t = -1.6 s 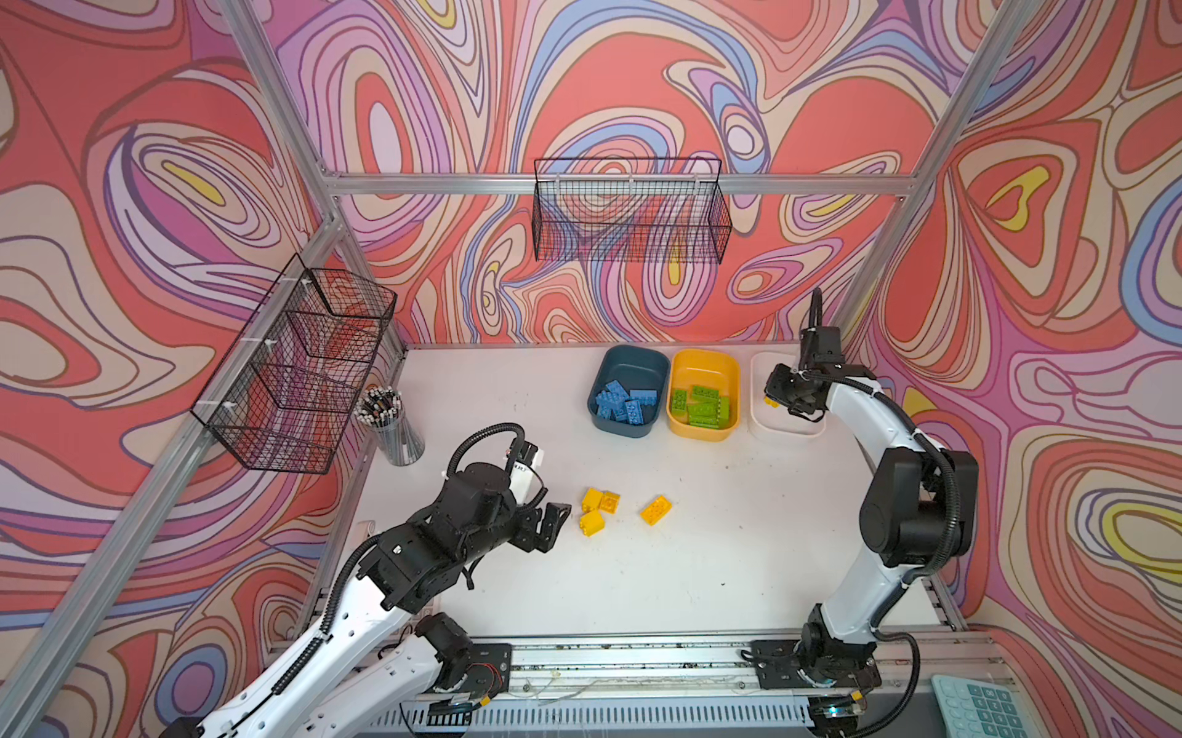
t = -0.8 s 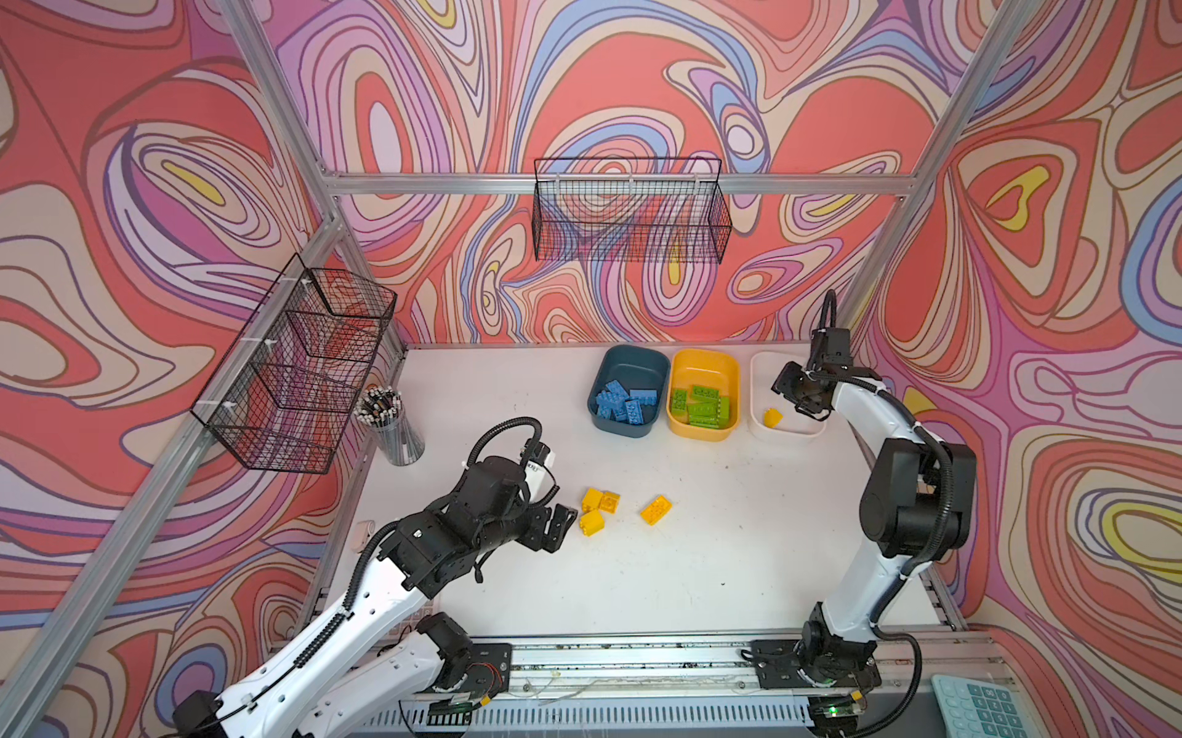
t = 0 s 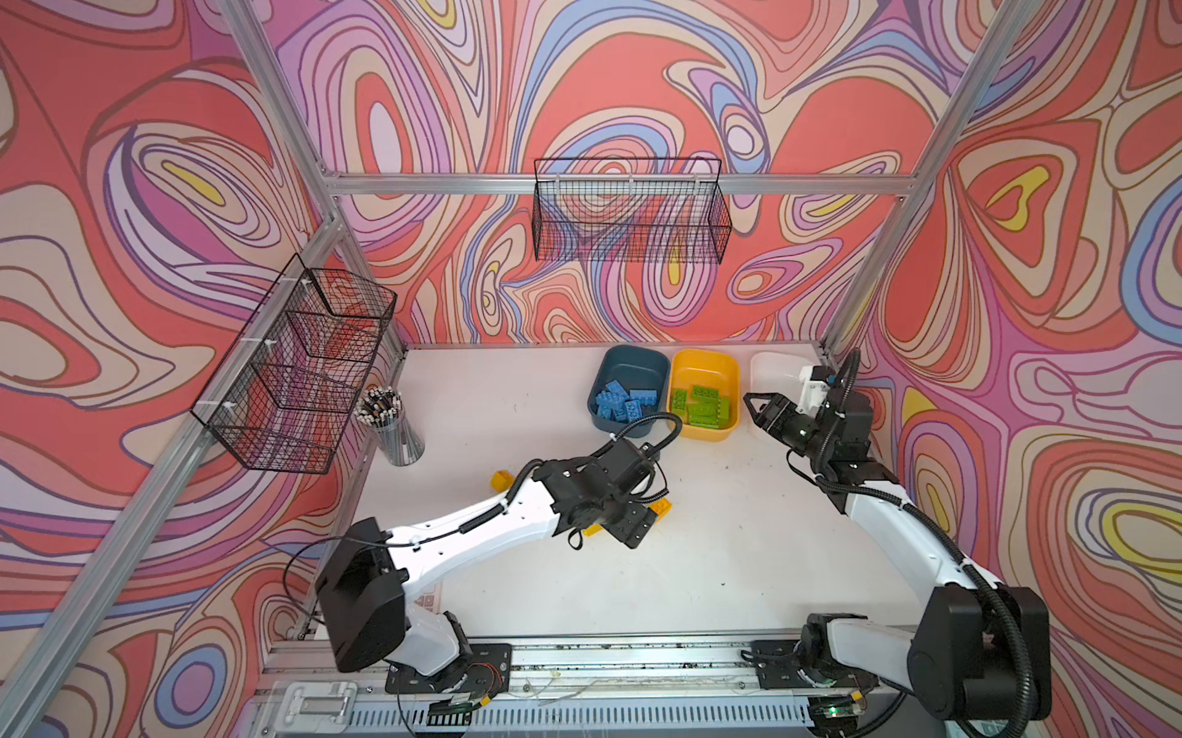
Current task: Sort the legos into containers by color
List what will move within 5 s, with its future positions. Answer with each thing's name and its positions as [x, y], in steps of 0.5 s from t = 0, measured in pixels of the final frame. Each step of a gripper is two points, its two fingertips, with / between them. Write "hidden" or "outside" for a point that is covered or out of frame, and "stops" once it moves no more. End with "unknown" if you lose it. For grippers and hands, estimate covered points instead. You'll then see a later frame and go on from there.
long yellow lego brick: [656, 509] hidden hidden hidden hidden [768, 419] hidden hidden hidden hidden [776, 421]
left gripper: [654, 522]/[637, 511] [662, 524]/[645, 513] [671, 525]/[652, 514] [697, 500]/[682, 488] [729, 467]/[717, 454] [760, 435]/[752, 420] [767, 427]/[760, 411] [768, 425]/[761, 408] [744, 421]/[729, 408] [713, 417]/[689, 409] [635, 426]/[602, 420]
right gripper: [744, 397]/[757, 423] [743, 403]/[756, 429] [741, 408]/[754, 436] [750, 388]/[763, 419] [763, 362]/[775, 395] [775, 336]/[786, 372] [757, 334]/[769, 372] [731, 339]/[744, 377] [718, 331]/[731, 368] [709, 320]/[721, 356] [675, 351]/[682, 382]

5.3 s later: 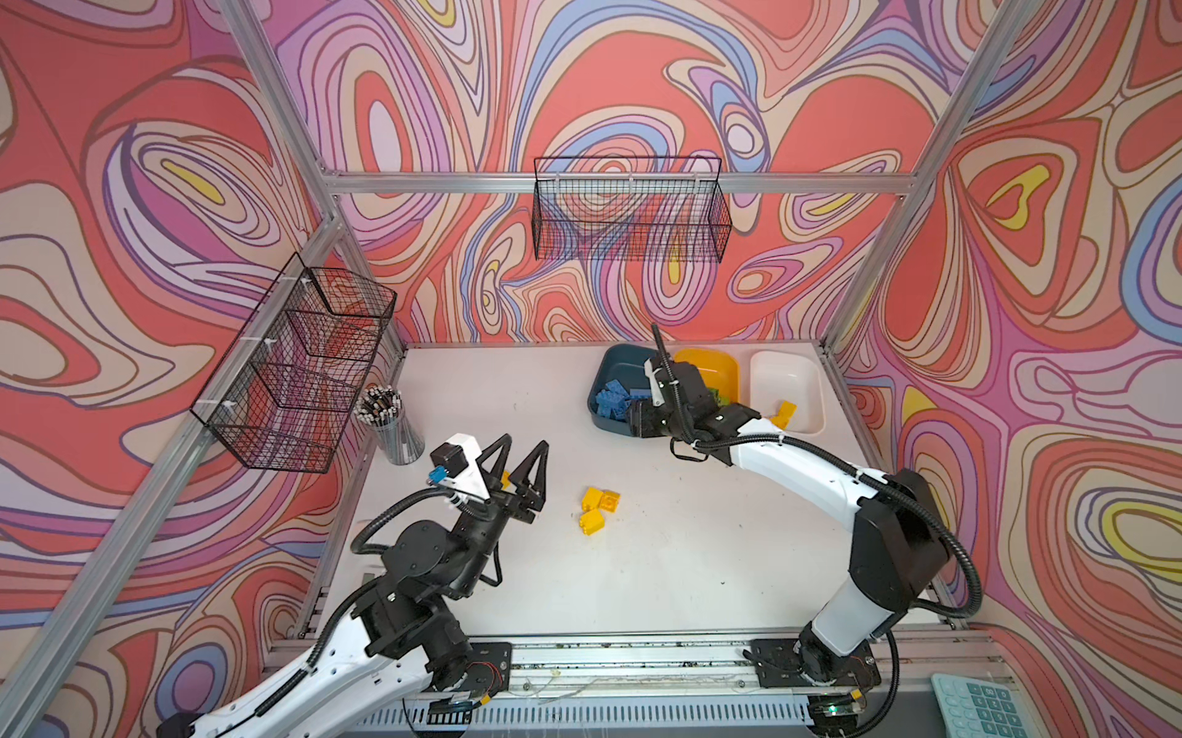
small yellow lego brick: [609, 502] [609, 502] hidden hidden hidden hidden hidden hidden hidden [761, 387] [765, 382]
left gripper: [547, 443]/[508, 435] [528, 478]/[489, 474] [536, 480]/[497, 478] [536, 480]/[497, 478] [537, 482]/[499, 478] [537, 482]/[499, 478] [540, 484]/[502, 482] [552, 496]/[520, 494] [564, 509]/[536, 506] [575, 524]/[552, 515] [589, 533]/[565, 522]
right gripper: [632, 408]/[633, 432] [602, 480]/[611, 502] [600, 494]/[609, 515] [594, 504]/[605, 526] [594, 513]/[605, 534] [600, 520]/[611, 540] [621, 509]/[630, 529] [698, 435]/[706, 453] [752, 388]/[760, 405] [770, 380]/[780, 399] [773, 380]/[784, 402]

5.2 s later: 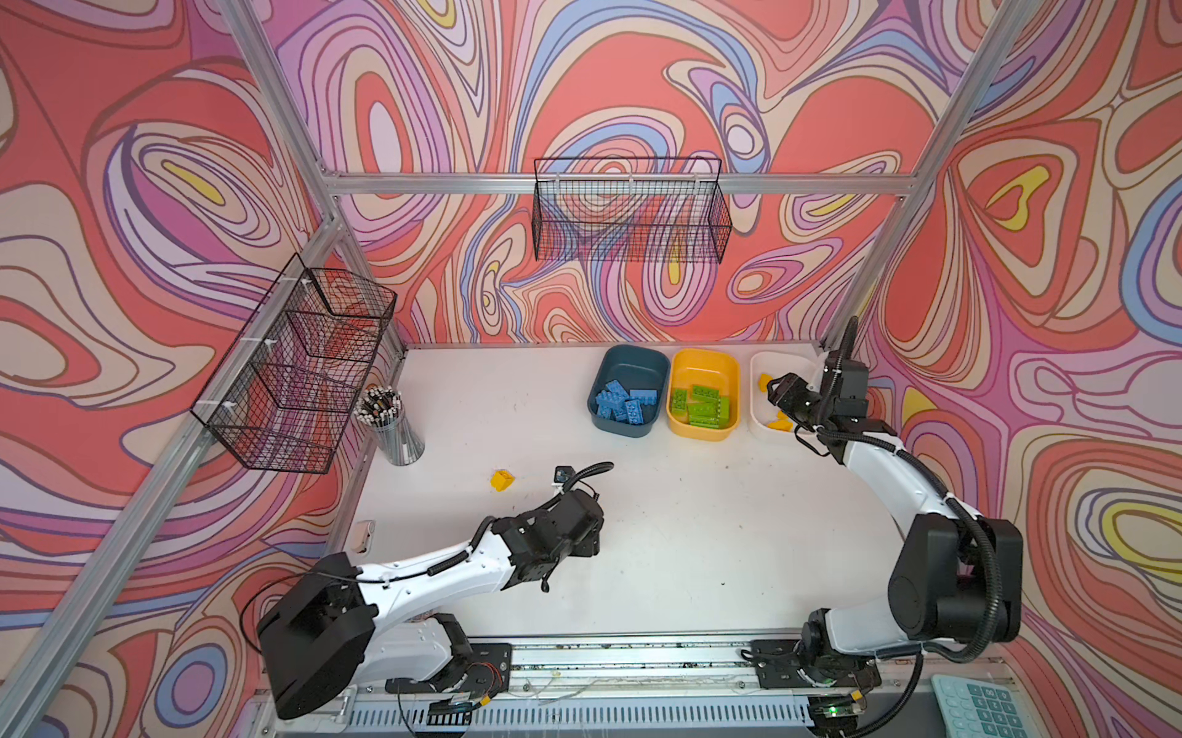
small yellow lego brick: hidden hidden hidden hidden [711, 473] [761, 450] hidden hidden [768, 391] stops
left gripper: [597, 537]/[571, 526] [597, 535]/[578, 526] [629, 520]/[614, 509] [662, 505]/[650, 492] [716, 480]/[707, 465] [775, 448]/[765, 434] [783, 433]/[772, 417] [780, 424]/[765, 408] [775, 418]/[751, 404] [700, 417]/[667, 409] [577, 420]/[536, 420]
right gripper: [768, 384]/[779, 408] [757, 380]/[768, 406] [752, 373]/[763, 401] [746, 366]/[758, 396] [748, 354]/[760, 386] [751, 343]/[761, 379] [744, 347]/[754, 385] [745, 345]/[756, 382] [746, 330]/[758, 369] [699, 365]/[710, 399] [621, 431]/[628, 459]

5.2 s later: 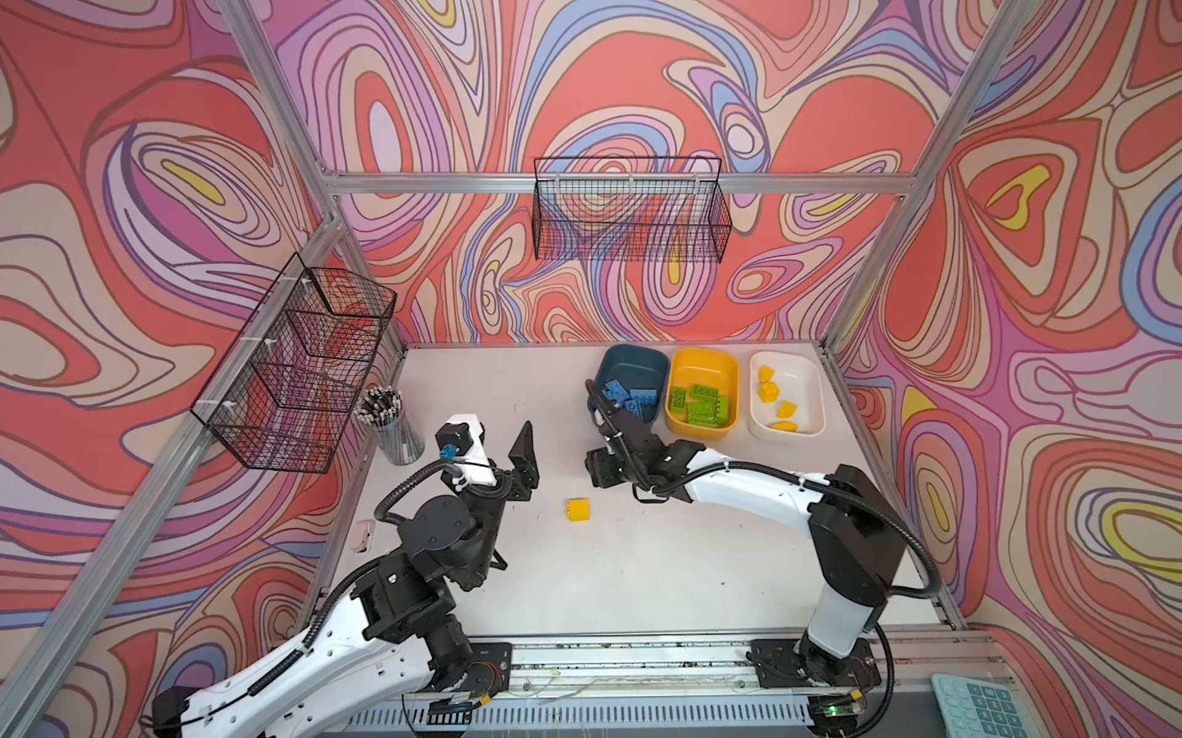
small yellow lego brick: [578, 509] hidden hidden hidden hidden hidden hidden hidden hidden [765, 399] [765, 399]
left gripper: [528, 421]/[484, 424] [516, 438]/[476, 441] [513, 446]/[474, 449] [514, 446]/[475, 450] [515, 443]/[476, 446] [518, 441]/[480, 444] [524, 449]/[488, 451] [526, 459]/[493, 460] [521, 472]/[493, 469] [517, 482]/[492, 477] [513, 485]/[491, 479]
right gripper: [589, 458]/[595, 483] [565, 487]/[574, 512] [561, 503]/[570, 527] [566, 508]/[575, 529] [576, 496]/[584, 515] [626, 460]/[634, 479] [720, 419]/[728, 436] [771, 393]/[780, 410] [759, 387]/[769, 410] [720, 407]/[729, 434] [707, 417]/[716, 445]

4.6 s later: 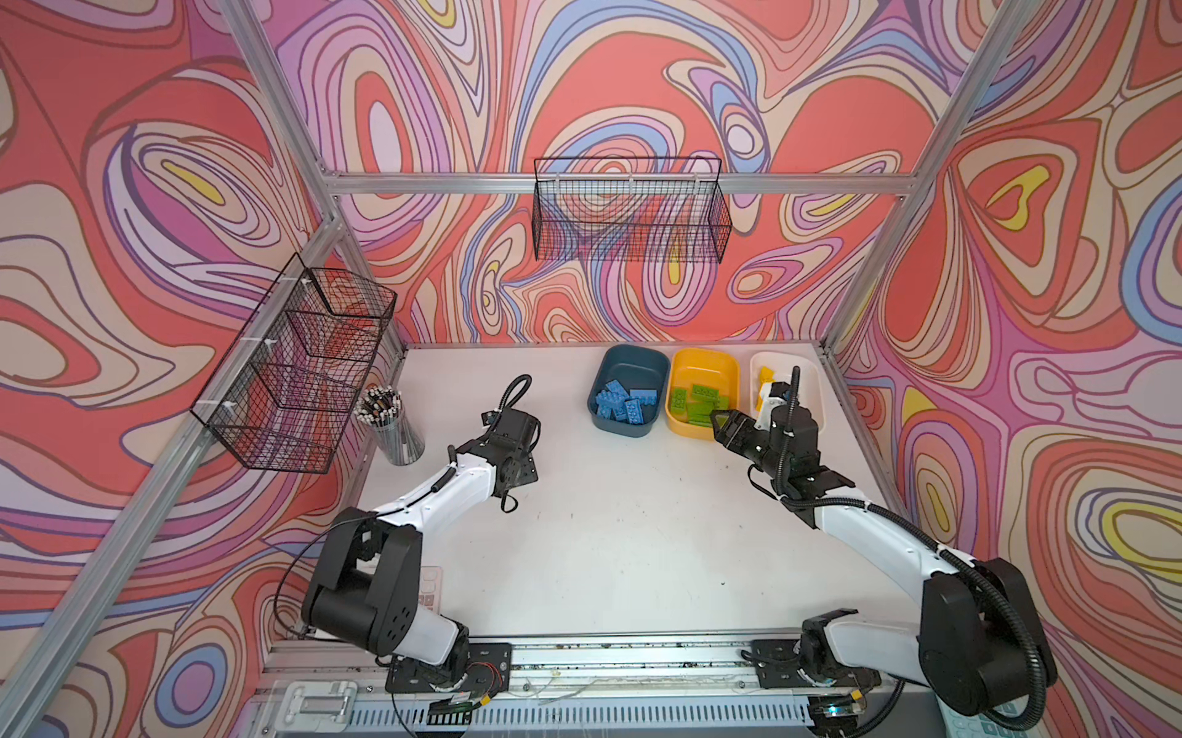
left gripper: [517, 483]/[491, 478] [512, 485]/[491, 480] [510, 485]/[493, 478] [548, 471]/[533, 463] [629, 442]/[617, 431] [724, 415]/[712, 405] [756, 404]/[743, 393] [771, 420]/[758, 408] [778, 428]/[762, 411] [755, 426]/[735, 411] [586, 425]/[551, 422]
right gripper: [713, 411]/[722, 439] [706, 418]/[715, 446] [702, 419]/[713, 446] [708, 402]/[719, 431] [721, 366]/[733, 397] [718, 334]/[733, 370] [702, 340]/[718, 377] [702, 342]/[718, 380] [703, 345]/[720, 383] [717, 340]/[733, 379] [737, 398]/[762, 413]

